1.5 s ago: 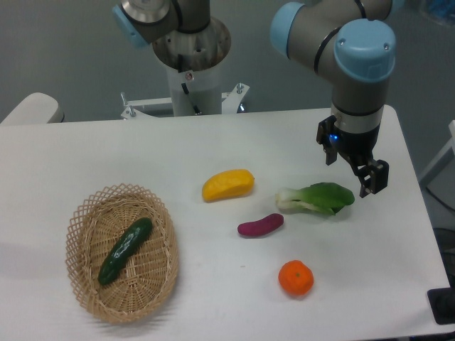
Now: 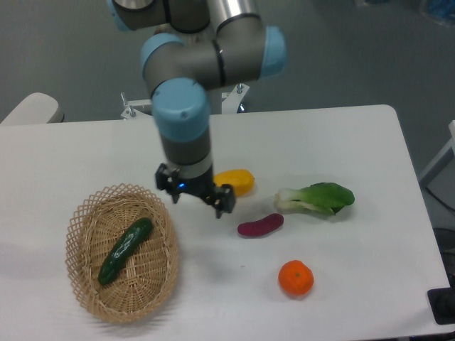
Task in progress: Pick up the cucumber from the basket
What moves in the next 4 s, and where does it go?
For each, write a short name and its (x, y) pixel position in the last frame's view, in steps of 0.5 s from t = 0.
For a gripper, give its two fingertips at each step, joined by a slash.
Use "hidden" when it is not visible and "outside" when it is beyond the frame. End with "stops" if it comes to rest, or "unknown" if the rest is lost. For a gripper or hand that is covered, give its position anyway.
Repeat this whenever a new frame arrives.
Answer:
green cucumber: (125, 251) (125, 251) (125, 251) (125, 251) (127, 252) (131, 254) (145, 257) (209, 235) (269, 214)
gripper: (217, 211)/(176, 199) (171, 241)/(131, 229) (150, 253)/(115, 238) (141, 255)/(108, 239) (136, 255)/(119, 246) (131, 254)/(122, 250) (136, 263)/(127, 259) (213, 236)/(203, 231) (278, 214)/(268, 208)

